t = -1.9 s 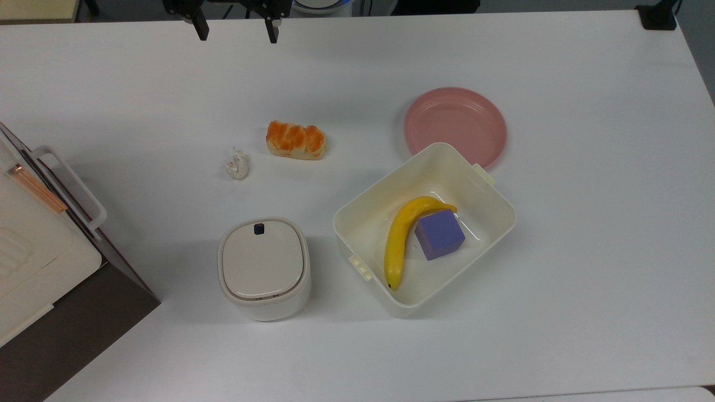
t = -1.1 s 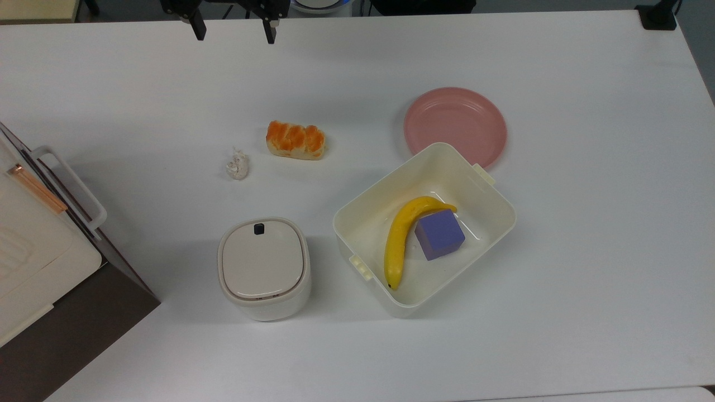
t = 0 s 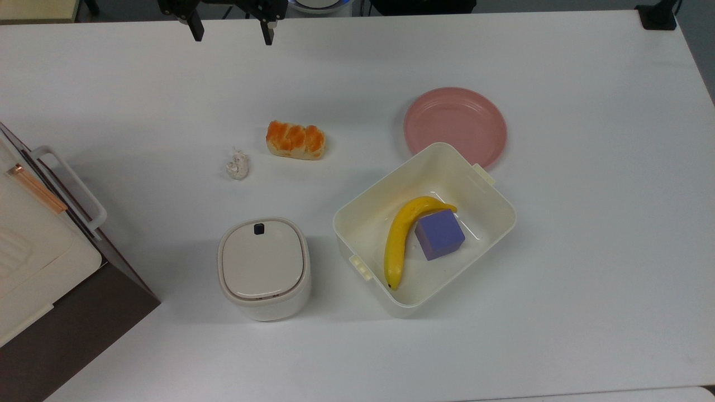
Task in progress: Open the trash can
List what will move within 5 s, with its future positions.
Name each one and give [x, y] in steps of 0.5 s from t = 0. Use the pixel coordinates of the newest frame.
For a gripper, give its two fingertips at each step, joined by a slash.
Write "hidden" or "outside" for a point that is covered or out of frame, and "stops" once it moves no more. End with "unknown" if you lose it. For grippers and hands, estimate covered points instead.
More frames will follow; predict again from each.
gripper: [204, 39]/[267, 42] [200, 39]/[264, 39] [198, 38]/[263, 38] [198, 39]/[263, 38] [213, 50]/[250, 49] [239, 105]/[240, 105] [249, 160]/[250, 160] [250, 213]/[251, 213] [251, 231]/[251, 231] [258, 235]/[258, 236] [258, 236]/[258, 236]

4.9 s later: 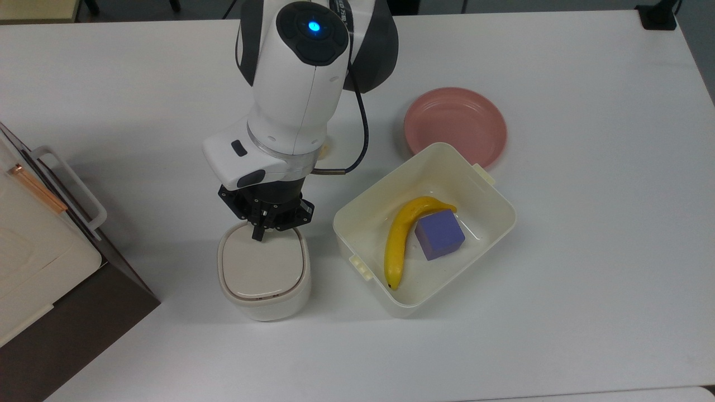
gripper: [258, 236]/[259, 236] [264, 237]/[265, 237] [265, 237]/[266, 237] [262, 237]/[263, 237] [257, 237]/[257, 237] [254, 236]/[255, 236] [245, 231]/[246, 232] [246, 230]/[247, 230] [244, 228]/[245, 229] [235, 223]/[236, 224] [208, 174]/[208, 174]

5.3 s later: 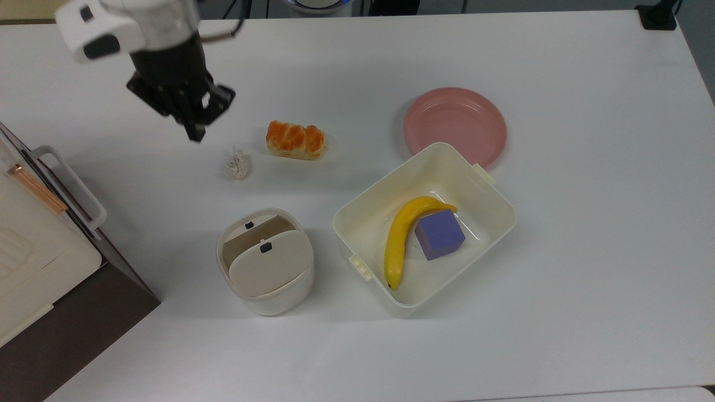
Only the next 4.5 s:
gripper: [198, 138]/[199, 138] [201, 81]/[207, 82] [177, 65]/[225, 69] [153, 56]/[215, 60] [153, 35]/[219, 39] [198, 35]/[262, 42] [215, 40]/[277, 47] stops

